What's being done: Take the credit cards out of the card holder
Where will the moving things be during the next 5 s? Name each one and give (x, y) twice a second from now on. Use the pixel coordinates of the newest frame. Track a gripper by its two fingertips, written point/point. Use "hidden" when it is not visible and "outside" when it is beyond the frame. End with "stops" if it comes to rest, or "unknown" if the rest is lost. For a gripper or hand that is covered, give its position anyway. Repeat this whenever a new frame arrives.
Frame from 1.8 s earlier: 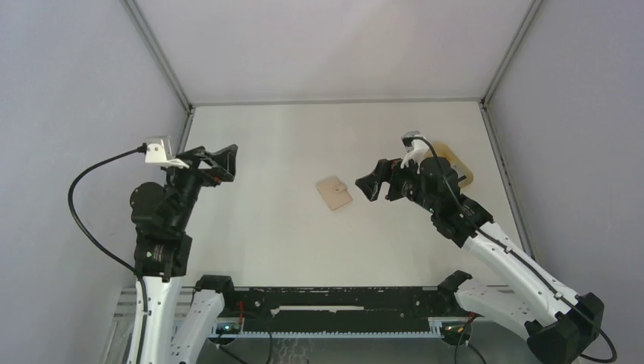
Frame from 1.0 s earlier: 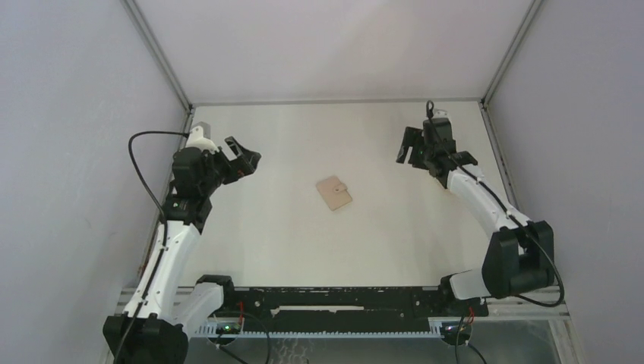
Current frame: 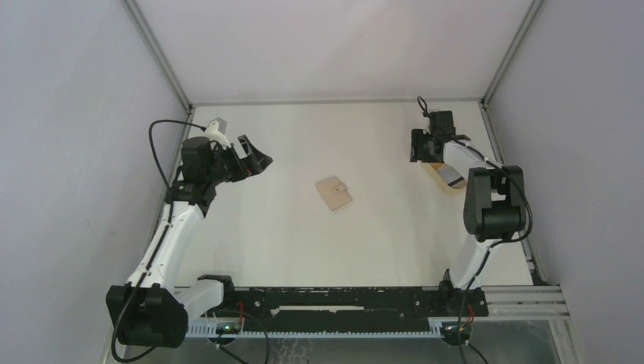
tan card holder: (334, 192) (334, 192) (334, 192) (334, 192) (334, 192) (334, 192) (336, 189) (337, 187) (335, 195) (333, 204) (332, 205)
yellow oval tray: (444, 170) (440, 171) (421, 171) (381, 172) (369, 172) stops
robot's left gripper: (248, 166)/(270, 159) (249, 168)/(271, 161) (247, 168)/(269, 162) (246, 177)/(269, 171) (269, 204)/(289, 195) (279, 203)/(298, 192) (278, 202)/(297, 191) (268, 204)/(286, 191) (264, 209)/(281, 194) (270, 207)/(286, 192) (287, 199)/(302, 187)
robot's right gripper: (414, 159)/(430, 159) (421, 164)/(427, 163) (404, 164)/(404, 164) (357, 170)/(357, 170) (347, 173)/(349, 171) (324, 173)/(333, 164) (336, 194)/(346, 188) (331, 188)/(342, 182) (328, 203)/(339, 197) (325, 198)/(336, 193) (332, 199)/(342, 194)

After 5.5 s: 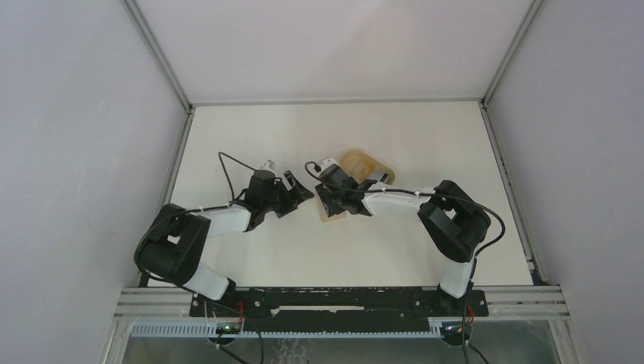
tan card holder: (331, 206) (334, 201) (335, 199) (335, 198) (335, 198) (334, 197) (333, 196) (336, 200) (339, 204) (341, 207) (347, 209)
robot's left gripper: (297, 206)/(313, 195) (300, 204)/(316, 194) (302, 203)/(317, 192) (303, 202)/(318, 192) (304, 202)/(320, 192) (306, 202)/(321, 191) (307, 200)/(323, 190) (312, 198)/(327, 188) (327, 199)/(337, 189) (330, 197)/(338, 187) (326, 201)/(338, 193)
robot's right gripper: (328, 208)/(338, 202) (332, 203)/(342, 198) (333, 200)/(343, 195) (333, 194)/(343, 189) (334, 193)/(345, 189) (334, 193)/(341, 190) (336, 190)/(336, 190) (342, 194)/(342, 194) (337, 187)/(337, 187) (347, 191)/(347, 191) (351, 189)/(351, 189)

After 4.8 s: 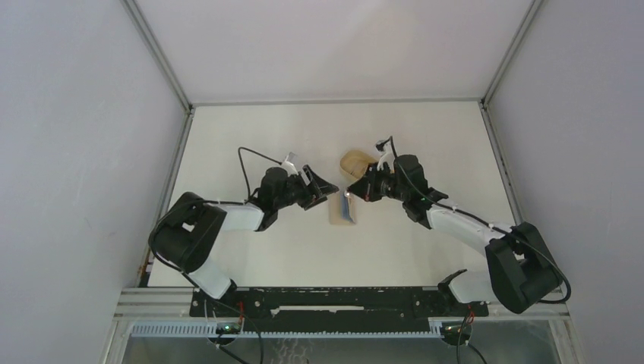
tan card holder: (342, 208) (354, 209) (363, 209) (365, 210) (364, 209) (363, 210) (362, 210) (365, 211) (364, 215) (362, 218) (361, 222)
robot's left gripper: (327, 197)/(338, 189) (323, 209)/(336, 201) (326, 210)/(340, 205) (328, 212)/(343, 206) (331, 212)/(345, 206) (331, 212)/(346, 207) (333, 211)/(347, 207) (337, 210)/(349, 206) (332, 205)/(346, 200) (342, 207)/(356, 203) (343, 218)/(352, 214)
robot's right gripper: (349, 188)/(349, 188) (366, 198)/(366, 198) (392, 212)/(392, 212) (398, 215)/(398, 216) (383, 210)/(396, 214) (376, 220)/(390, 224) (382, 223)/(382, 223) (389, 220)/(389, 220) (387, 222)/(387, 222) stops

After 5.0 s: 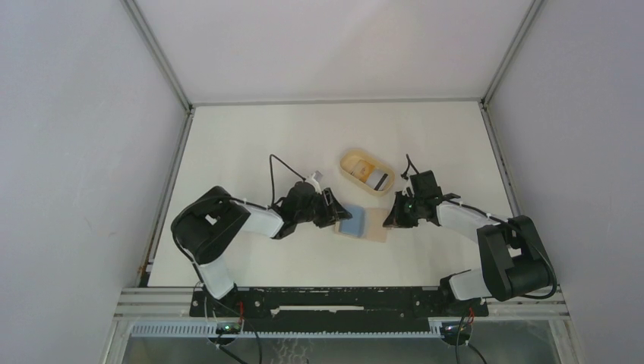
tan card holder: (361, 222) (360, 222) (358, 220) (356, 218) (349, 219) (340, 222) (339, 222) (338, 222) (338, 223) (338, 224) (346, 226)
robot's left gripper: (343, 219)/(351, 216) (335, 223)/(342, 219) (335, 219)/(337, 218) (338, 214)/(338, 214) (322, 214)/(322, 214) (316, 217)/(316, 217) stops
robot's right gripper: (385, 225)/(385, 225) (384, 225)/(384, 225) (384, 225)/(384, 225) (376, 223)/(385, 225) (340, 203)/(360, 200) (323, 214)/(344, 209) (320, 215)/(341, 208) (318, 215)/(339, 209) (320, 217)/(341, 210) (325, 216)/(349, 206) (327, 218)/(351, 207)

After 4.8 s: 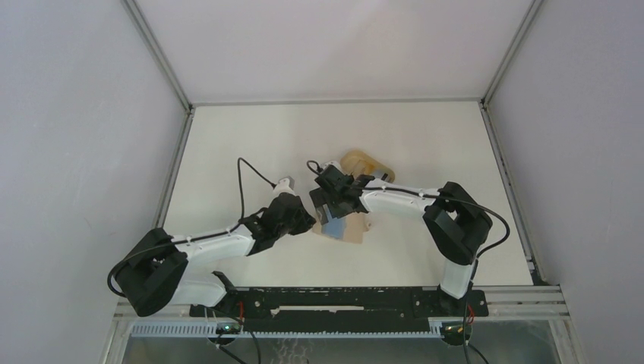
tan card holder: (339, 225) (357, 228) (359, 229) (359, 228) (359, 227) (359, 225) (357, 229) (354, 230) stops
robot's left gripper: (313, 219)/(313, 219) (312, 217)/(312, 217) (319, 228)/(327, 225) (331, 229)/(340, 225) (335, 231)/(341, 227) (338, 224)/(340, 223) (336, 226)/(336, 226) (330, 229)/(330, 229) stops
robot's right gripper: (327, 217)/(351, 207) (340, 224)/(364, 213) (341, 227)/(365, 217) (344, 221)/(363, 217) (340, 218)/(357, 214) (339, 218)/(356, 214) (341, 222)/(361, 218) (341, 229)/(365, 219) (345, 227)/(369, 216) (347, 222)/(372, 212) (353, 219)/(378, 210)

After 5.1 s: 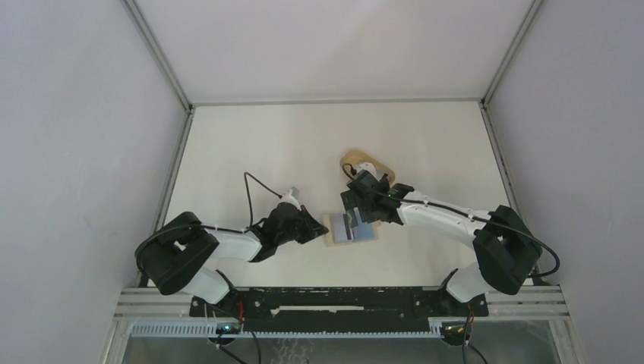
robot's right gripper: (356, 218)/(382, 209) (378, 211)/(405, 207) (349, 205)/(369, 200) (344, 219)/(359, 221) (341, 216)/(356, 219) (361, 208)/(380, 210) (356, 215)/(375, 216) (350, 218)/(369, 217) (345, 221)/(364, 220) (340, 225)/(357, 223) (336, 224)/(355, 220)

